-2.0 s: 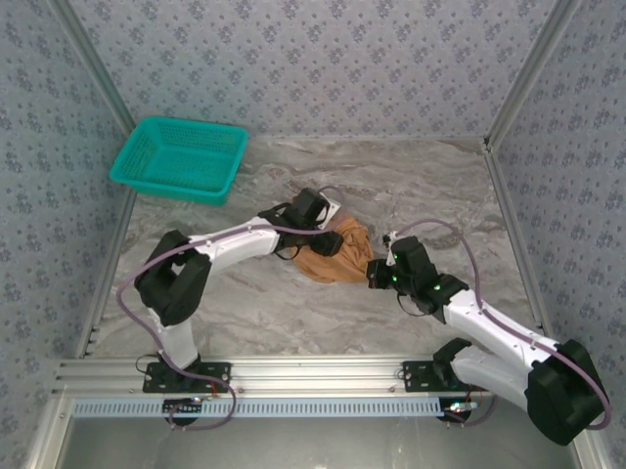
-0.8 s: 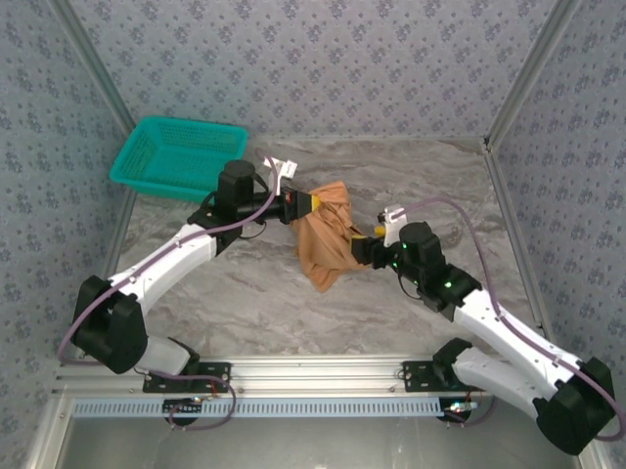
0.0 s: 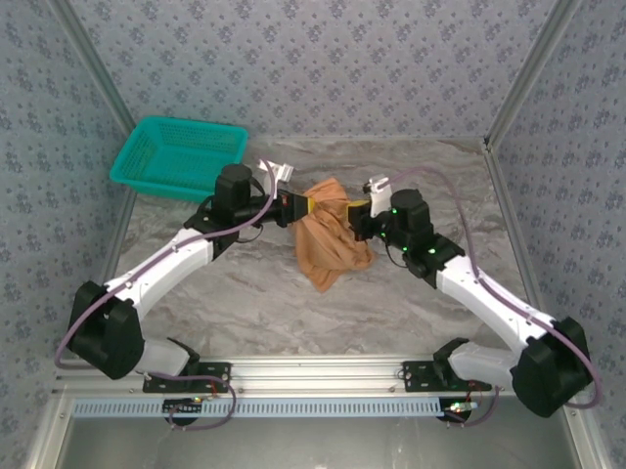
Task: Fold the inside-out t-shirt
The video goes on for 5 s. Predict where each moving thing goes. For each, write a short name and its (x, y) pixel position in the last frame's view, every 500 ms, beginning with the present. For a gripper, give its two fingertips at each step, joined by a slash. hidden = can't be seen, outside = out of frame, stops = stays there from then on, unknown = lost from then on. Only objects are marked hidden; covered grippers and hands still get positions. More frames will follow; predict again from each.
orange t-shirt: (331, 237) (335, 244) (337, 239) (336, 235) (323, 250) (320, 253) (325, 254) stops
robot's left gripper: (312, 201)/(313, 202) (299, 227)/(316, 234) (326, 244)/(327, 244) (290, 210)/(290, 210) (298, 219)/(298, 219) (297, 219)/(297, 219) (266, 215)/(282, 218) (315, 253)/(328, 261) (334, 241)/(334, 241) (319, 221)/(319, 221) (313, 204)/(313, 204)
robot's right gripper: (348, 206)/(349, 206) (348, 197)/(348, 197) (360, 195)/(360, 195) (407, 209)/(409, 209) (329, 244)/(351, 224) (321, 242)/(321, 241) (339, 219)/(340, 219) (344, 219)/(345, 219) (355, 220)/(355, 220) (377, 191)/(378, 191) (377, 223)/(394, 217)

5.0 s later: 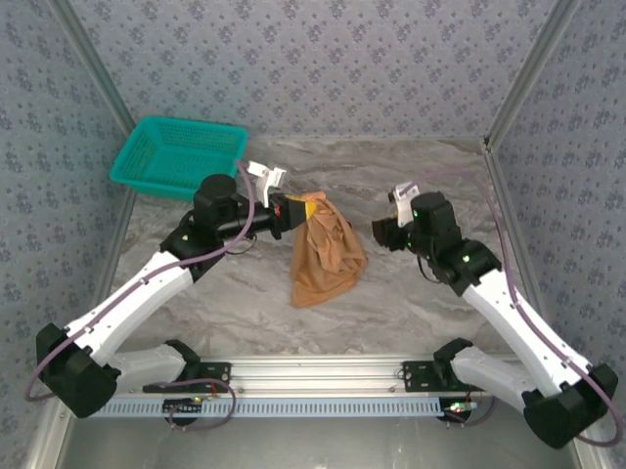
orange t-shirt: (326, 253) (322, 253) (320, 250) (323, 241) (338, 251) (348, 248) (332, 208) (318, 212) (311, 226) (316, 231) (322, 236)
robot's left gripper: (314, 205)/(314, 205) (311, 203)/(311, 203) (304, 198)/(304, 198) (284, 163)/(297, 161) (315, 233)/(337, 239) (347, 246)/(348, 246) (261, 180)/(261, 180) (259, 194)/(259, 194) (227, 150)/(227, 150) (272, 182)/(272, 182) (292, 220)/(292, 220)
robot's right gripper: (377, 222)/(394, 216) (352, 258)/(371, 253) (354, 247)/(354, 247) (361, 211)/(361, 211) (368, 188)/(368, 188) (378, 183)/(379, 184) (421, 136)/(421, 136) (398, 146)/(398, 146) (379, 148)/(380, 148) (403, 200)/(404, 201) (344, 243)/(360, 238)

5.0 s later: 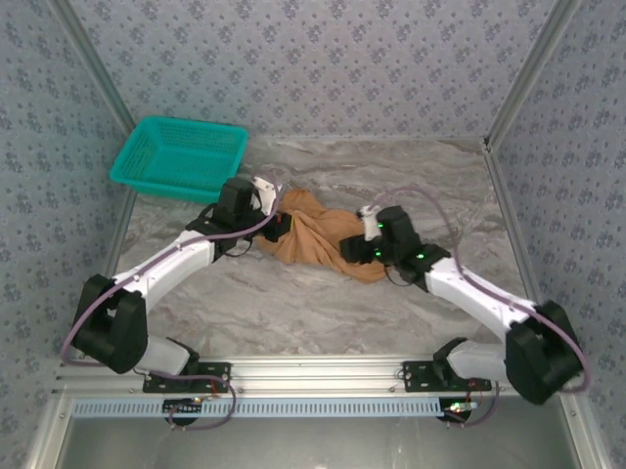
orange t-shirt: (322, 236) (322, 237) (322, 237) (323, 237) (328, 242) (329, 245) (328, 245) (327, 246) (329, 247) (330, 248) (336, 248)
robot's left gripper: (292, 220)/(292, 220) (291, 217)/(291, 217) (267, 234)/(287, 237) (304, 259)/(317, 259) (320, 245)/(320, 245) (320, 252)/(320, 252) (319, 253)/(319, 253) (297, 233)/(298, 233) (297, 241)/(312, 247) (321, 255)/(333, 260) (333, 241)/(333, 241)
robot's right gripper: (342, 243)/(358, 238) (332, 239)/(332, 239) (343, 237)/(344, 238) (345, 230)/(345, 230) (375, 233)/(383, 234) (350, 259)/(358, 254) (342, 268)/(354, 261) (344, 245)/(345, 244) (340, 233)/(340, 234) (344, 229)/(345, 229) (357, 224)/(358, 224)

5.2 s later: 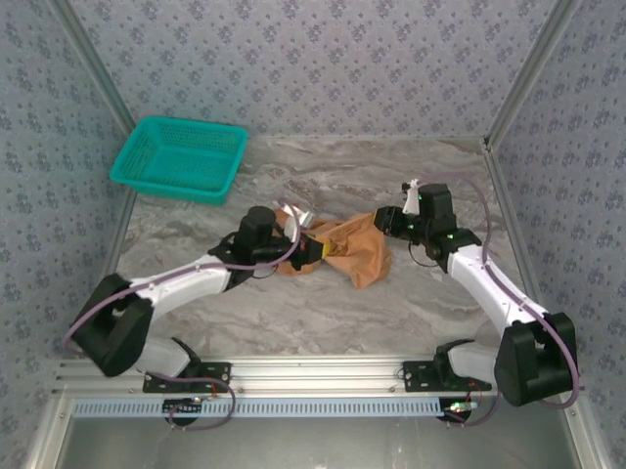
orange t-shirt: (339, 247) (332, 251) (327, 254) (327, 254) (326, 255) (324, 257) (324, 259) (322, 257) stops
robot's left gripper: (329, 247)/(329, 247) (330, 251)/(330, 251) (330, 253)/(330, 253) (323, 246)/(323, 246) (295, 241)/(303, 245) (308, 237)/(325, 254) (337, 249)/(341, 256) (338, 242)/(338, 242) (336, 238)/(336, 238) (335, 237)/(335, 237) (315, 223)/(315, 223)
robot's right gripper: (375, 216)/(380, 218) (355, 251)/(366, 249) (340, 252)/(354, 255) (345, 248)/(346, 248) (351, 232)/(351, 232) (348, 240)/(348, 240) (352, 245)/(352, 244) (373, 232)/(377, 231) (353, 252)/(363, 245) (339, 255)/(349, 248) (350, 243)/(350, 243)

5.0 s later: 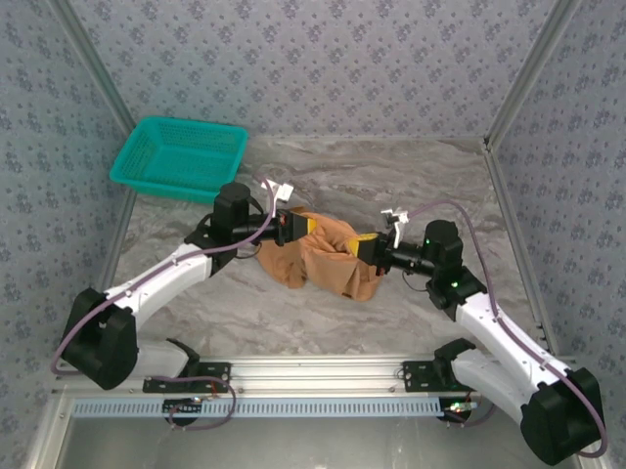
robot's left gripper: (315, 223)/(315, 223) (300, 228)/(314, 235) (324, 246)/(332, 251) (326, 235)/(326, 235) (324, 244)/(324, 244) (323, 245)/(323, 245) (322, 245)/(322, 245) (308, 226)/(313, 228) (324, 239)/(334, 256) (336, 248)/(336, 248) (327, 246)/(327, 246)
robot's right gripper: (350, 243)/(350, 242) (344, 235)/(344, 235) (345, 234)/(345, 234) (358, 235)/(359, 235) (354, 240)/(362, 237) (339, 256)/(345, 248) (336, 252)/(336, 251) (341, 249)/(342, 248) (338, 247)/(339, 246) (344, 231)/(345, 231) (343, 254)/(351, 247)

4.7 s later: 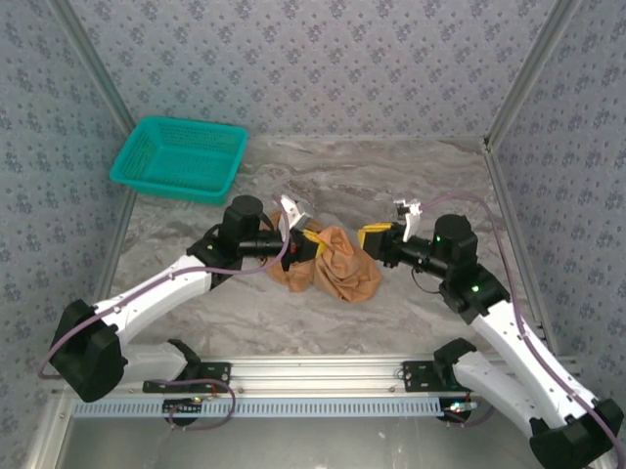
robot's left gripper: (326, 245)/(326, 245) (327, 246)/(327, 246) (317, 243)/(317, 243) (316, 244)/(316, 244) (316, 244)/(316, 244) (316, 244)/(316, 244) (316, 244)/(317, 245) (318, 244)/(325, 258) (328, 236)/(340, 253) (334, 245)/(334, 245) (330, 251)/(330, 251)
robot's right gripper: (358, 233)/(364, 230) (340, 255)/(348, 250) (364, 242)/(365, 242) (355, 251)/(365, 244) (339, 245)/(349, 238) (349, 233)/(349, 233) (372, 220)/(372, 220) (363, 220)/(364, 220) (362, 220)/(362, 220) (368, 222)/(369, 221) (368, 230)/(370, 229)

